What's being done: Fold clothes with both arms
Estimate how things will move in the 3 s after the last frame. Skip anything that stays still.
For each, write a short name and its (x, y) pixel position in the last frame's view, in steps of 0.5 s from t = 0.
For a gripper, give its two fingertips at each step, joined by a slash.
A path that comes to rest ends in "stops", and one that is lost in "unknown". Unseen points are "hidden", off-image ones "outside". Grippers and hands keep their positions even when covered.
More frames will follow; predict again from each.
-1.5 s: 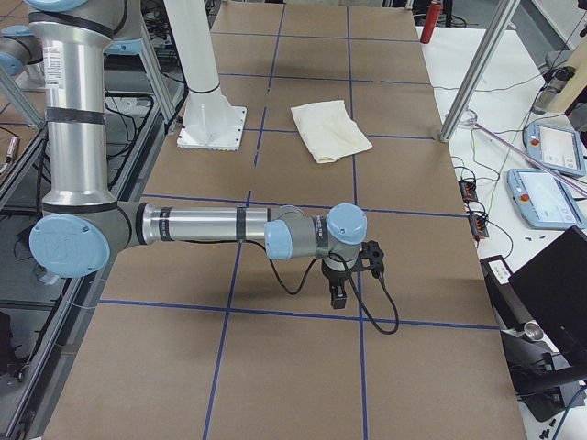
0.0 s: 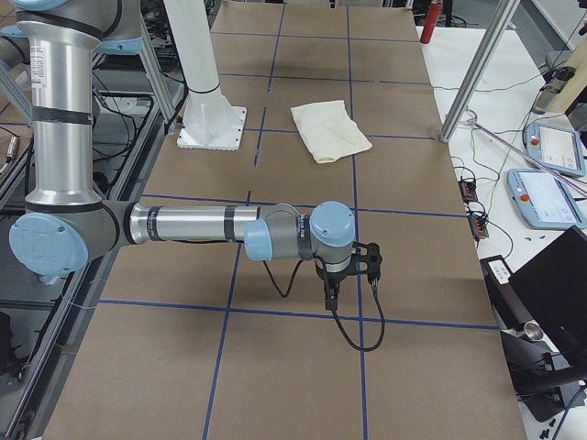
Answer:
robot's right gripper: (333, 270)/(332, 303) (333, 270)/(333, 302) (332, 272)/(331, 304) (322, 277)/(323, 309) stops

